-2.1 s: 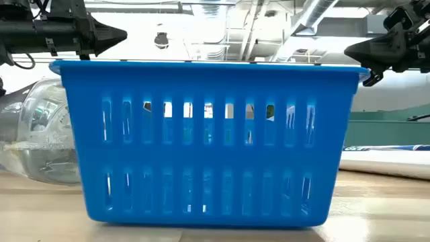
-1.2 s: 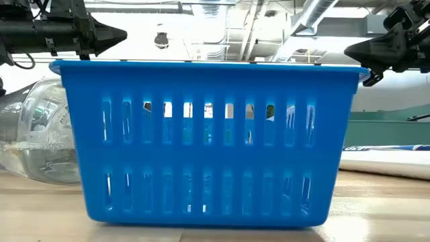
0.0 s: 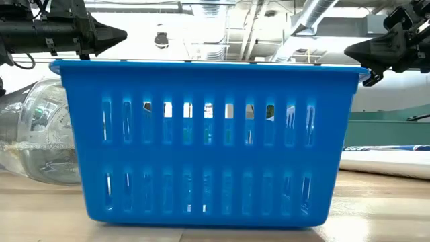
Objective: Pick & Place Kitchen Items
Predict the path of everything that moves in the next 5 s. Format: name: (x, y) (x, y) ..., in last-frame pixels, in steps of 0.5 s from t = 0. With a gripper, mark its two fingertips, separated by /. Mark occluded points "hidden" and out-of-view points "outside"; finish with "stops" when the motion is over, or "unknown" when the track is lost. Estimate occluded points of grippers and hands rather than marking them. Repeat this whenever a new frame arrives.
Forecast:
left gripper: (127, 34)/(126, 37) (127, 34)/(126, 37) (127, 34)/(126, 37) (127, 34)/(126, 37) (126, 31)/(124, 34) (124, 28)/(123, 31) (123, 26)/(122, 29) outside outside outside outside
right gripper: (344, 51)/(345, 54) (344, 51)/(345, 54) (344, 51)/(345, 54) (344, 51)/(345, 54) (346, 35)/(348, 37) (349, 18)/(350, 21) (351, 5)/(351, 8) outside outside outside outside

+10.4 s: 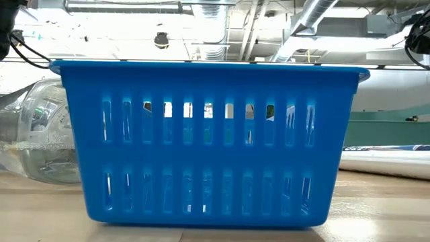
spray bottle with blue liquid: hidden hidden (374, 24) (326, 27) (317, 29) (336, 30) (340, 31) (287, 32) (240, 38) (204, 49) (202, 63)

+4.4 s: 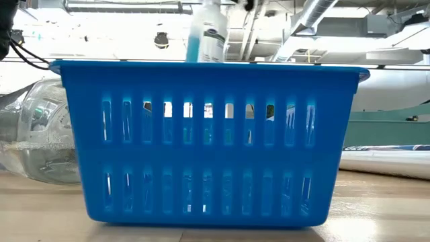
spray bottle with blue liquid: (205, 46) (203, 60) (200, 75) (199, 86) (199, 94) (198, 103) (198, 107) stops
right gripper: outside outside (190, 32)/(195, 34) (190, 40)/(194, 41) (189, 52)/(194, 53) (188, 64)/(193, 65) (187, 69)/(192, 70) (186, 69)/(191, 71) (186, 71)/(193, 76) (188, 78)/(196, 83) (200, 70)/(210, 76)

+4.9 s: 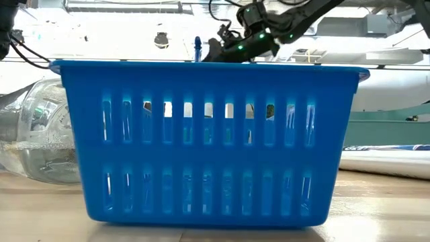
left gripper: outside outside outside outside outside outside (138, 30)/(125, 38) (131, 42)/(114, 44) (140, 42)/(127, 49) (130, 81)/(117, 90) (109, 135)/(91, 139)
right gripper: (195, 69)/(204, 75) (218, 71)/(231, 78) outside outside outside outside outside outside outside outside outside

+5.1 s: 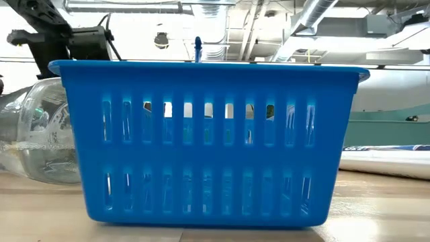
white paper towel: hidden hidden hidden hidden hidden hidden hidden hidden (118, 86) (115, 69) (104, 54)
left gripper: (106, 143)/(87, 146) (104, 147)/(86, 149) (104, 160)/(87, 163) (99, 162)/(95, 163) (103, 145)/(99, 146) (106, 124)/(103, 126) (107, 100)/(104, 102) (106, 77)/(103, 80) (104, 46)/(101, 49) (101, 15)/(98, 18) outside

